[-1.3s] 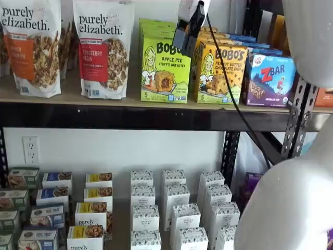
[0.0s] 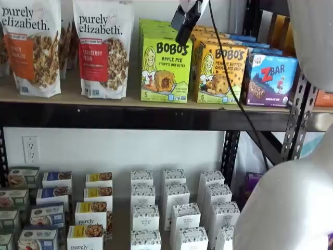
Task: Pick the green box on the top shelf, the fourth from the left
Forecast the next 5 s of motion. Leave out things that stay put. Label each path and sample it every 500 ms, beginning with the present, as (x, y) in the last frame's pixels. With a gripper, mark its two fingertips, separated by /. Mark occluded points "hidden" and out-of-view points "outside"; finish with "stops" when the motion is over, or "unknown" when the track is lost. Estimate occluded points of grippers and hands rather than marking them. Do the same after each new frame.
black two-finger gripper: (181, 44)/(174, 28) (180, 46)/(174, 31) (182, 52)/(176, 36) (182, 58)/(177, 41) (181, 61)/(177, 44) (180, 63)/(176, 47) (178, 64)/(175, 50) (177, 64)/(175, 53) (176, 62)/(175, 56) stops

